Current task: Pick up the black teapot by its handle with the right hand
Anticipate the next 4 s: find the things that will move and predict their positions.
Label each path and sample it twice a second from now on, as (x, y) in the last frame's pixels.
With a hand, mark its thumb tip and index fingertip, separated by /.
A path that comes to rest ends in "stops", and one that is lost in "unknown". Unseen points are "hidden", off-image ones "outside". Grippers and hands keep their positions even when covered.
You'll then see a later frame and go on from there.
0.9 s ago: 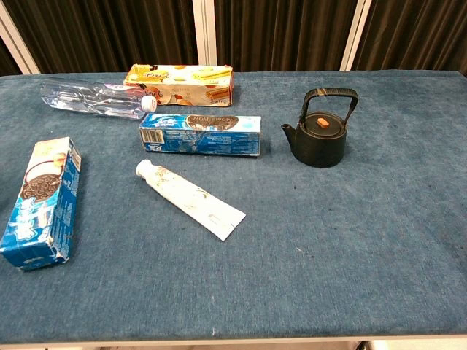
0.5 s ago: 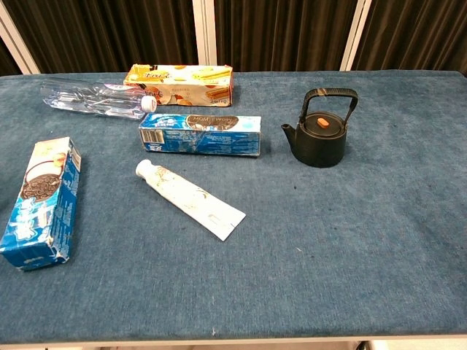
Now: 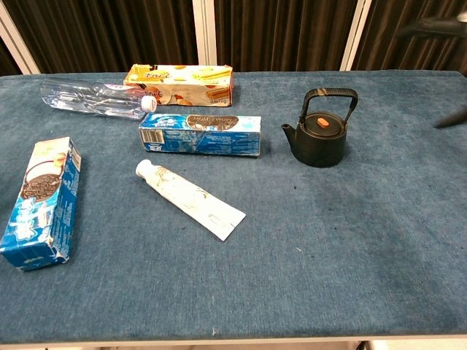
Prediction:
black teapot: (320, 133) (320, 133) (320, 133) (320, 134) (322, 137) (318, 140) (324, 120) (345, 116) (360, 106)
right robot hand: (435, 126)/(397, 34) (350, 126)/(327, 87) (335, 138)/(324, 111) (325, 149)/(335, 129) (323, 157)/(340, 121) (318, 147)/(340, 106) (307, 105)/(343, 77) (325, 76)/(360, 65) (332, 73)/(367, 67)

